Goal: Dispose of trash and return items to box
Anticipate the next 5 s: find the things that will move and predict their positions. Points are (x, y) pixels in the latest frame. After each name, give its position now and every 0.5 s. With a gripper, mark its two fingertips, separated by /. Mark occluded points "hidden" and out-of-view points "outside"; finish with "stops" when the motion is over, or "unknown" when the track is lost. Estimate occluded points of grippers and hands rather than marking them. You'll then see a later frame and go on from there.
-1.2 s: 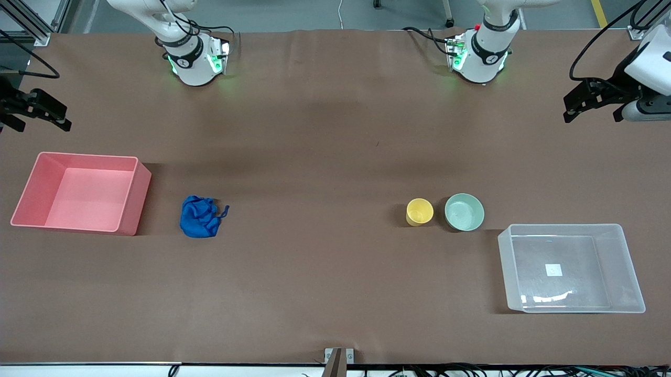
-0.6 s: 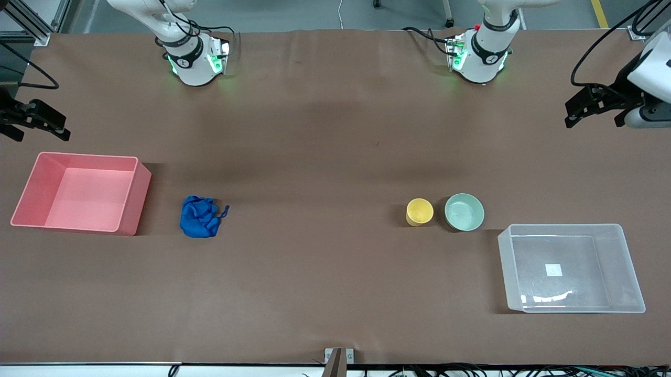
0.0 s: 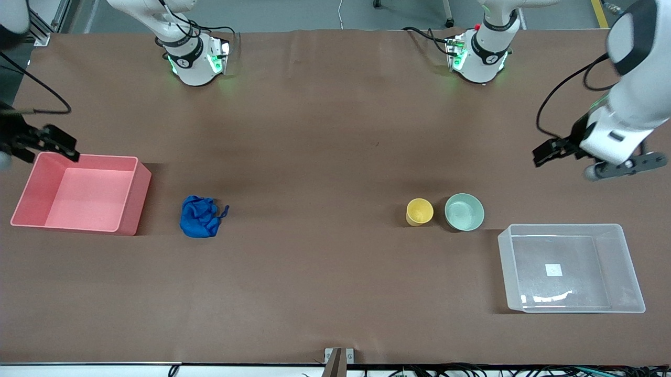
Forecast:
crumpled blue cloth: (201, 217) (201, 217) (201, 217) (201, 217) (201, 217) (201, 217) (197, 218) (164, 215) (127, 210) (92, 198) (89, 198)
pale green bowl: (464, 212) (464, 212) (464, 212) (464, 212) (468, 216) (499, 229) (546, 246) (542, 250) (537, 253) stops
robot's left gripper: (535, 165)/(571, 158) (499, 191)/(528, 183) (480, 205)/(500, 196) (472, 210)/(485, 205) (476, 211)/(477, 211) (513, 222)/(514, 222) (565, 246)/(566, 246) (560, 254)/(560, 254) (553, 252)/(555, 252) (549, 254)/(560, 253) (530, 247)/(562, 243)
robot's right gripper: (37, 161)/(78, 160) (86, 197)/(119, 195) (135, 216)/(164, 216) (157, 223)/(184, 224) (167, 221)/(192, 223) (175, 220)/(191, 221) (182, 221)/(184, 221) (169, 224)/(170, 225) (110, 206)/(111, 206) (70, 195)/(71, 195) (76, 198)/(77, 198)

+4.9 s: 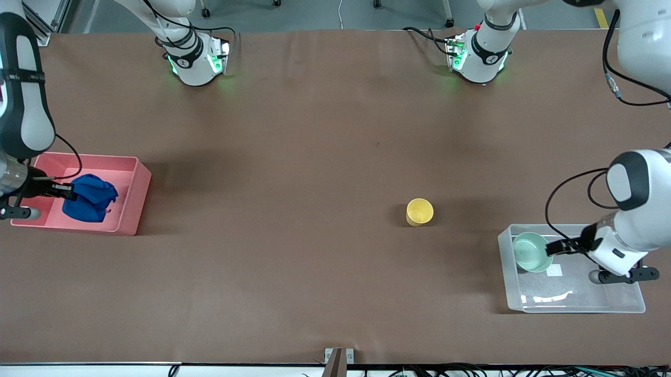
yellow cup: (419, 213) (419, 213) (419, 213) (419, 213) (445, 226) (515, 243) (551, 245) (543, 248) stops
robot's left gripper: (546, 253)/(576, 250) (469, 231)/(494, 223) (426, 220)/(448, 212) (421, 216)/(435, 211) (441, 224)/(441, 223) (542, 244)/(543, 244) (570, 247)/(571, 247) (556, 250)/(557, 250) (561, 258)/(581, 256) (597, 219)/(642, 217) (591, 177)/(641, 176)
robot's right gripper: (73, 197)/(75, 197) (75, 199)/(76, 199) (66, 203)/(82, 202) (35, 216)/(69, 214) (18, 196)/(58, 195) (18, 154)/(63, 151) (22, 135)/(68, 131) (10, 131)/(59, 129) (26, 127)/(73, 126) (25, 130)/(71, 128) (29, 134)/(75, 133)

